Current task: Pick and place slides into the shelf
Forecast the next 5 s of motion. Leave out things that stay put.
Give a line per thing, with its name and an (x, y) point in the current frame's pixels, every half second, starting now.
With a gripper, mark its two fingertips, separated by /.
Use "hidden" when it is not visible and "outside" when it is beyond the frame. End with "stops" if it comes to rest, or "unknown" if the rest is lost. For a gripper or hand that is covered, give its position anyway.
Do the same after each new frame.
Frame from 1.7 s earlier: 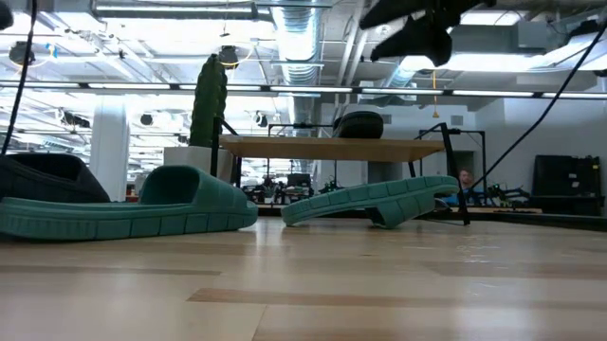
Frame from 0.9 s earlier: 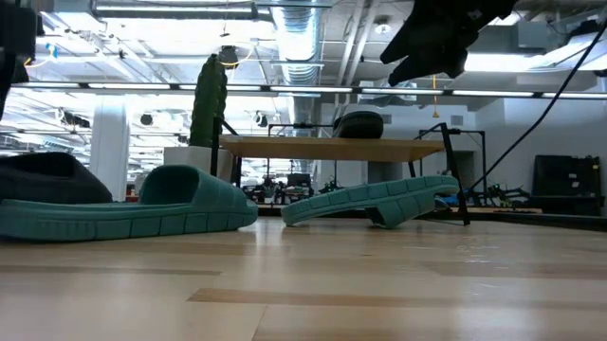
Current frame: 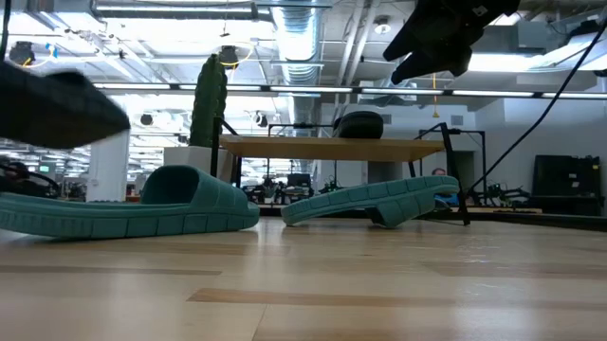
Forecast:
black slide sandal: (49, 108) (155, 71) (261, 34) (306, 49) (351, 64) (357, 59) (358, 57) (355, 61) (356, 59) (358, 54) (358, 45)
robot's left gripper: outside (108, 50)/(106, 51) (260, 9)/(261, 9) outside (358, 35)/(359, 35) (358, 29)/(359, 29) (359, 28)/(360, 28) (353, 36)/(354, 36) (350, 34)/(350, 34) (349, 24)/(350, 24) (348, 19)/(349, 19)
robot's right gripper: (387, 61)/(393, 80) (395, 28)/(404, 45) outside/(434, 3) outside outside outside/(398, 0) (379, 11)/(391, 15) (354, 41)/(366, 40) (355, 42)/(365, 40) (355, 40)/(365, 40) (366, 57)/(366, 57)

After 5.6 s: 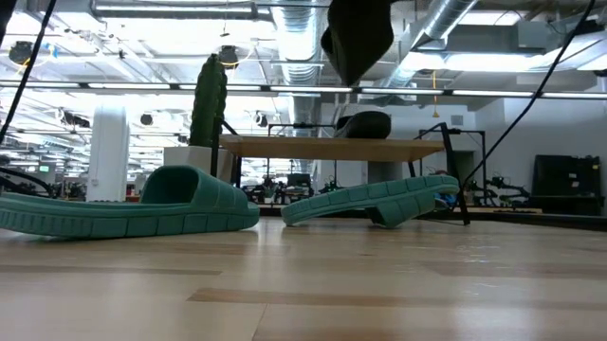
black slide sandal: (358, 34) (366, 27) (392, 15) (416, 21) (408, 52) (396, 87) (394, 95) (391, 103) (386, 102) (385, 101) (404, 124)
robot's right gripper: (358, 18)/(358, 18) (368, 9)/(368, 9) outside outside (398, 47)/(398, 47) (389, 79)/(389, 79) (386, 86)/(386, 86) (384, 93)/(384, 93) (379, 90)/(379, 90) (379, 91)/(380, 90) (386, 96)/(387, 94)

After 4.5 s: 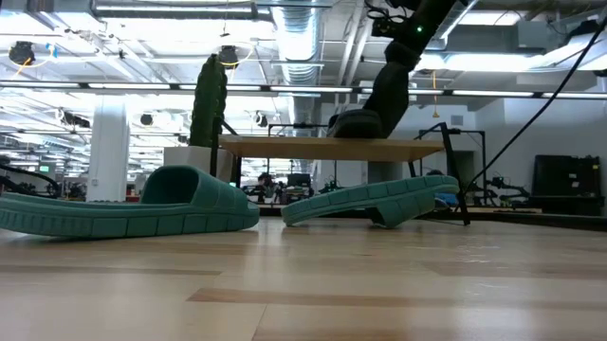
black slide sandal: (385, 101) (404, 124) stops
robot's left gripper: outside outside outside outside outside outside outside outside outside (156, 8)/outside (145, 109)/(130, 114)
robot's right gripper: (379, 91)/(380, 90) (386, 96)/(387, 94) (389, 61)/(392, 61) (399, 106)/(399, 106) (391, 113)/(391, 113) (385, 3)/(385, 3) outside outside (457, 20)/(457, 20) (466, 22)/(466, 22) (477, 32)/(477, 32)

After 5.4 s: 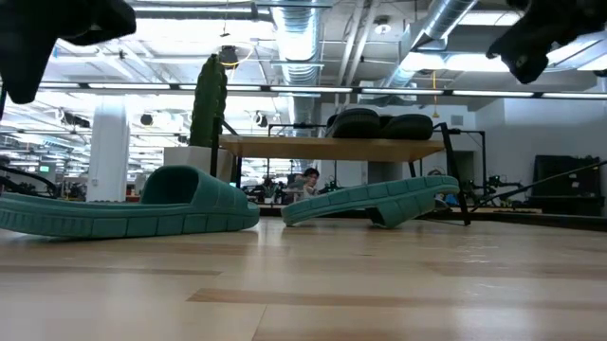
green slide sandal: (134, 207) (134, 207) (134, 207) (134, 207) (133, 208) (133, 209) (132, 205) (135, 191) (160, 158) (234, 97) (304, 49)
robot's left gripper: (18, 98)/outside (39, 107)/outside (39, 130)/outside (38, 168)/outside (55, 206)/(8, 217) (63, 233)/(28, 245) (28, 226)/(25, 227) (25, 164)/(24, 164) (85, 107)/(84, 106) outside outside
robot's right gripper: (491, 53)/(491, 53) (497, 63)/(497, 63) (497, 63)/(497, 63) (497, 63)/(497, 63) (497, 63)/(497, 63) (495, 61)/(495, 61) (491, 54)/(491, 54) (498, 66)/(498, 66) (508, 88)/(508, 88) (530, 114)/(530, 114) (530, 114)/(530, 114)

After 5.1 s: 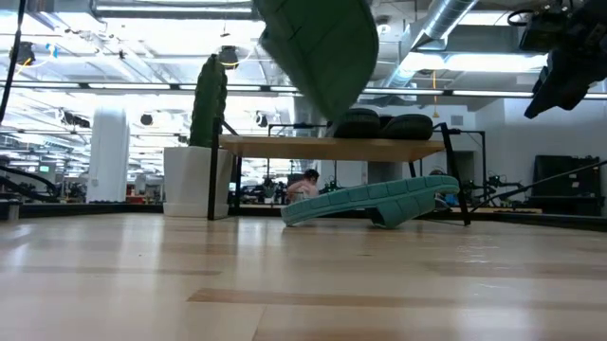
green slide sandal: (318, 40) (313, 26) (298, 42) (291, 60) (291, 81) (298, 111) (301, 123) (305, 123) stops
robot's left gripper: outside outside outside (290, 28)/(290, 28) (296, 47)/(296, 47) (308, 103)/(308, 103) (316, 114)/(316, 114) (322, 114)/(323, 114) (323, 112)/(327, 115) (319, 110)/(331, 117) (318, 101)/(329, 111)

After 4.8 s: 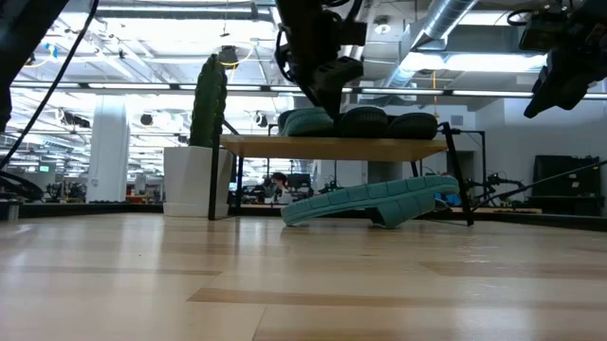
green slide sandal: (374, 201) (374, 201) (374, 201) (374, 201) (374, 201) (374, 201) (371, 200) (369, 196) (367, 189) (366, 182) (377, 175)
robot's left gripper: (320, 107)/(332, 116) (291, 75)/(301, 79) (268, 10)/(284, 6) outside outside outside outside outside outside outside outside
robot's right gripper: (530, 114)/(530, 114) (534, 112)/(534, 112) (507, 106)/(507, 106) (469, 131)/(473, 143) (465, 143)/(480, 172) (456, 160)/(475, 186) (445, 177)/(466, 202) (427, 181)/(445, 204) (424, 176)/(426, 180) (430, 147)/(432, 152) (457, 121)/(458, 126)

